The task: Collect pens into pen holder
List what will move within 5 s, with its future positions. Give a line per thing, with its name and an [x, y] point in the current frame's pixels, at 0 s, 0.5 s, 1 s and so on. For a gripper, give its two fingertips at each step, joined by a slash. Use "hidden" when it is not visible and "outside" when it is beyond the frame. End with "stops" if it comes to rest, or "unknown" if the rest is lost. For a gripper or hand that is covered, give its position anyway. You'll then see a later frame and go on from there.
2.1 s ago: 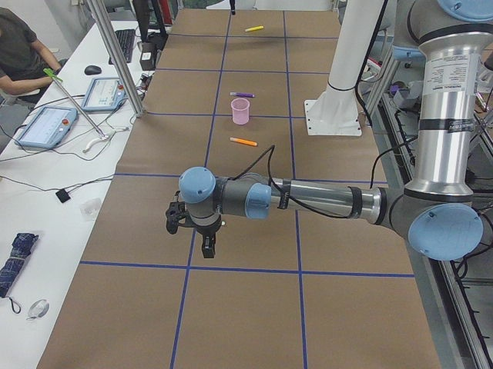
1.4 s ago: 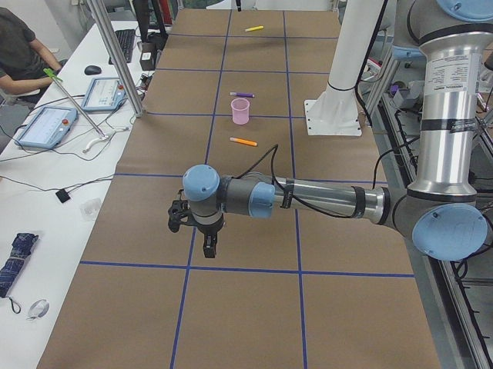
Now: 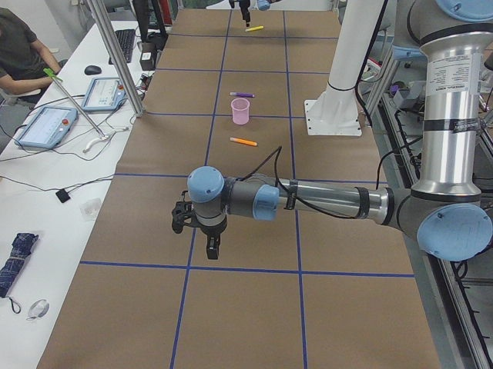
yellow pen: [254, 28] [254, 28] [254, 28] [254, 28] [254, 28] [254, 28] [254, 28] [254, 28] [254, 28] [244, 29] [230, 30]
robot's left gripper: [216, 255]/[219, 229] [215, 254]/[218, 228] [215, 253]/[218, 227] [215, 253]/[218, 227] [215, 253]/[218, 227] [215, 253]/[218, 227] [214, 252]/[218, 226] [214, 252]/[218, 226] [214, 252]/[218, 226] [212, 245]/[216, 219] [206, 224]/[215, 199]
robot's right gripper: [248, 27]/[244, 21] [252, 29]/[248, 23] [256, 30]/[253, 24] [255, 30]/[253, 25] [254, 30]/[252, 26] [254, 31]/[252, 27] [254, 31]/[252, 27] [255, 32]/[253, 28] [254, 31]/[254, 30] [245, 28]/[245, 27] [227, 24]/[227, 23]

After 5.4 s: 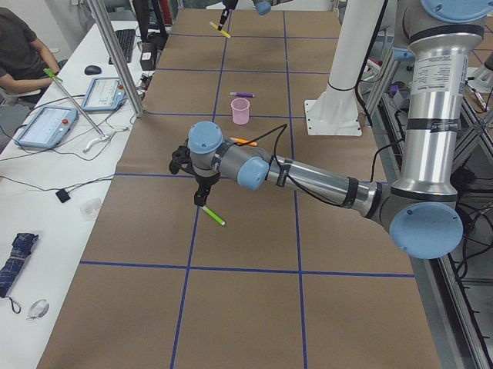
yellow pen: [220, 30] [216, 47] [224, 67] [234, 87] [236, 95] [239, 103] [240, 109] [240, 109] [240, 109] [240, 109] hidden
green pen: [213, 214] [213, 214] [213, 214] [213, 214] [213, 214] [213, 214] [213, 214] [213, 213] [213, 212] [214, 204] [217, 174]
robot's left gripper: [203, 200]/[213, 178] [204, 174]/[216, 156] [208, 178]/[220, 161] [208, 181]/[220, 164] [207, 184]/[219, 166] [200, 199]/[214, 183] [206, 211]/[220, 198] [205, 216]/[219, 205] [209, 215]/[216, 209] [209, 208]/[212, 205] [209, 183]/[211, 181]
robot's right gripper: [219, 33]/[219, 32] [215, 46]/[215, 46] [225, 72]/[225, 71] [233, 89]/[233, 88] [235, 93]/[236, 91] [234, 87]/[235, 82] [231, 73]/[234, 68] [231, 69]/[234, 64] stops

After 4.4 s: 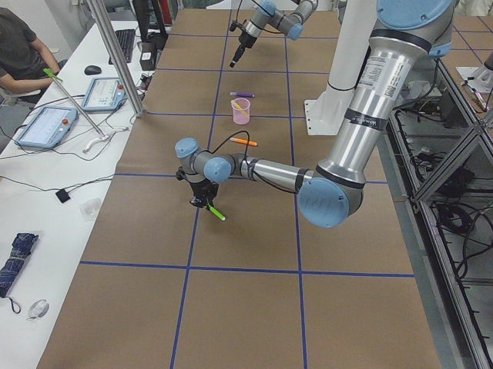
green pen: [213, 211] [217, 180] [220, 148] [228, 106] [232, 98] [237, 91] [238, 100] [240, 108] stops
robot's left gripper: [209, 209]/[212, 207] [209, 192]/[212, 190] [215, 143]/[218, 141] [222, 106]/[224, 104] [230, 93]/[233, 91] [231, 89]/[234, 87] [226, 93]/[235, 87] [218, 92]/[227, 86] [215, 94]/[225, 86] stops
robot's right gripper: [231, 68]/[234, 63] [231, 68]/[234, 63] [231, 66]/[233, 60] [231, 65]/[233, 59] [230, 65]/[233, 59] [231, 66]/[233, 59] [235, 70]/[237, 64] [237, 81]/[239, 76] [236, 89]/[238, 84] [234, 95]/[237, 89] [237, 96]/[239, 92]

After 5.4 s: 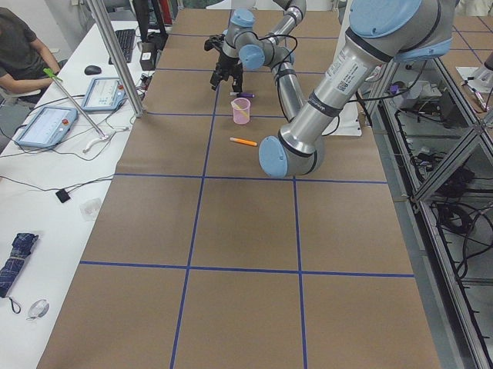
purple pen: [243, 95] [243, 95] [239, 91] [236, 88] hidden hidden hidden [240, 110] hidden hidden hidden
robot's left gripper: [214, 90]/[225, 82] [214, 90]/[225, 81] [214, 91]/[225, 82] [217, 95]/[228, 87] [220, 107]/[232, 99] [219, 115]/[230, 106] [218, 116]/[230, 108] [221, 123]/[232, 114] [225, 133]/[234, 123] [234, 141]/[242, 130] [239, 143]/[246, 133]
robot's right gripper: [239, 97]/[241, 93] [242, 99]/[243, 95] [242, 97]/[243, 95] [233, 88]/[234, 87] [221, 75]/[222, 74] [228, 83]/[228, 82] [238, 94]/[239, 93] [235, 85]/[238, 79] [225, 62]/[227, 55] [223, 49]/[224, 43] [223, 49]/[225, 42]

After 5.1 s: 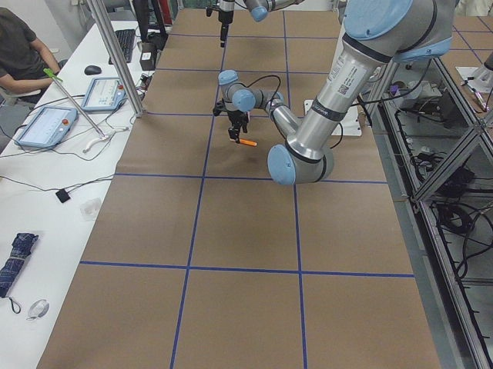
orange pen: [243, 141] [243, 141] [243, 141] [243, 140] [243, 140] [240, 127] [236, 108] [232, 89] [234, 91] [236, 96] [239, 102]
robot's left gripper: [239, 143]/[246, 134] [238, 144]/[245, 136] [239, 145]/[244, 138] [239, 145]/[244, 139] [241, 143]/[243, 141] [236, 128]/[237, 126] [225, 102]/[226, 100] [229, 88]/[231, 86] [228, 86]/[231, 85] [234, 87]/[236, 86] [232, 88]/[240, 84]

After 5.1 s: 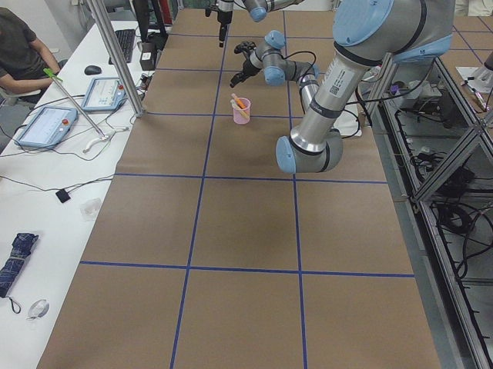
robot's left gripper: [232, 87]/[241, 83] [227, 109]/[237, 103] [219, 162]/[228, 149] [218, 214]/[224, 195] [213, 238]/[219, 214] [214, 248]/[217, 222] [213, 253]/[217, 227] [213, 260]/[216, 233] [212, 263]/[214, 235] [212, 260]/[213, 233] [213, 256]/[214, 229]
robot's right gripper: [222, 49]/[224, 42] [222, 42]/[223, 35] [224, 24]/[225, 18] [232, 16]/[235, 10] [233, 14]/[234, 8] [229, 12]/[231, 6] [229, 12]/[231, 6] [232, 13]/[233, 7] stops

